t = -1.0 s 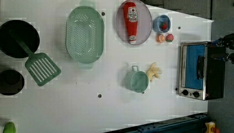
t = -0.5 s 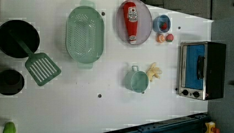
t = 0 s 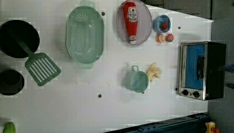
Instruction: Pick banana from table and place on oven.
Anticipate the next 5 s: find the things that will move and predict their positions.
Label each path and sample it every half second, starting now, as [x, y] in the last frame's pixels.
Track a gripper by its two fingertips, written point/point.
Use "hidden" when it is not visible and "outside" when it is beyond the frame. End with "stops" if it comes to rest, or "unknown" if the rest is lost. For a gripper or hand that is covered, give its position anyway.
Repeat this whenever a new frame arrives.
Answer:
peeled yellow toy banana: [154, 72] [154, 72] [154, 72] [153, 72] [153, 72] [155, 75] [194, 71] [229, 75] [229, 81] [226, 86] [220, 74]
black robot gripper: [219, 68]/[226, 85] [189, 67]/[197, 81] [160, 65]/[168, 77] [148, 66]/[156, 77] [147, 68]/[154, 74] [152, 70]/[158, 74] [191, 62]/[198, 69] outside outside [224, 79]/[229, 85] [224, 68]/[232, 77]

